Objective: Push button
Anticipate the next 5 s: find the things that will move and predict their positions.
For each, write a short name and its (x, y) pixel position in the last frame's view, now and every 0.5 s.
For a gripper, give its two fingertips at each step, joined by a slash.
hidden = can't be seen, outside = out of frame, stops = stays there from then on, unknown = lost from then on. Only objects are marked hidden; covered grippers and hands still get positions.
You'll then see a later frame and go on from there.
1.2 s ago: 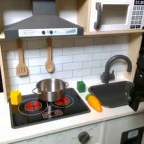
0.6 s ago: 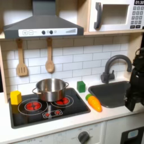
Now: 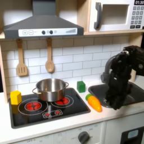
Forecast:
gripper: (113, 107)/(114, 107) (97, 96)/(97, 96) (88, 80)/(88, 80) (80, 70)/(80, 70) (72, 63)/(72, 63) (67, 54)/(67, 54) (64, 47)/(64, 47) (60, 43)/(60, 43) (54, 39)/(54, 39) (53, 36)/(53, 36) (53, 34)/(53, 34)

